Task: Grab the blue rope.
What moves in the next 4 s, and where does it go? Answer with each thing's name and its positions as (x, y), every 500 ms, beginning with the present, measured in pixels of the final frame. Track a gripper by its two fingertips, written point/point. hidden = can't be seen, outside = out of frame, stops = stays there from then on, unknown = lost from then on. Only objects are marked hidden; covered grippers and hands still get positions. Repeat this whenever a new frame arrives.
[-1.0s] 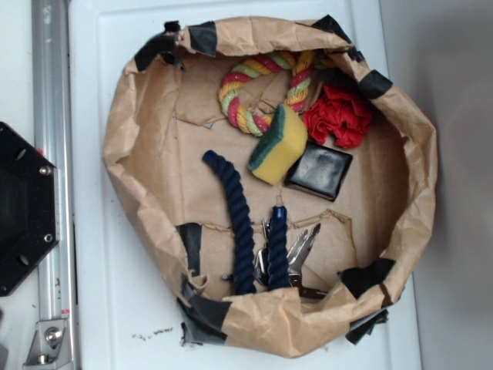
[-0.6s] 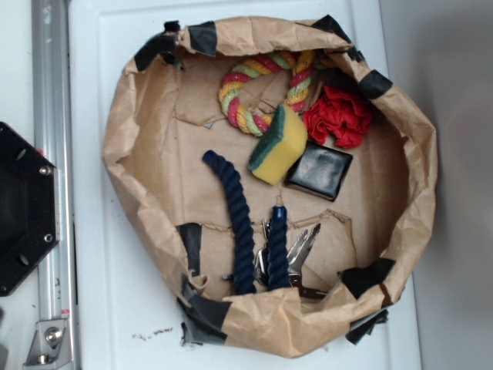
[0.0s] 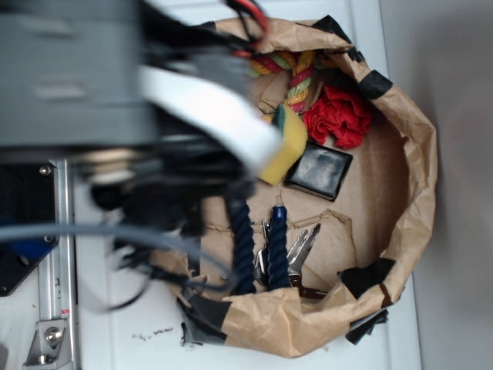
dark blue rope: (248, 234) (248, 234) (248, 234) (248, 234) (250, 234) (255, 232) (260, 231) (273, 215) (297, 179)
yellow and green sponge: (278, 144) hidden hidden (283, 143) (271, 140) (280, 143) (288, 146) (288, 146) hidden
black square box: (320, 170) (320, 170) (320, 170) (322, 172) (327, 170) (338, 169) (340, 168) (340, 168) hidden
black robot gripper: (158, 143)/(216, 150) (216, 156)/(282, 170) (220, 163)/(283, 181) (218, 196)/(282, 213) (216, 193)/(273, 212) (237, 196)/(271, 210) (253, 202)/(270, 210) (264, 180)/(282, 188) (287, 148)/(307, 156)

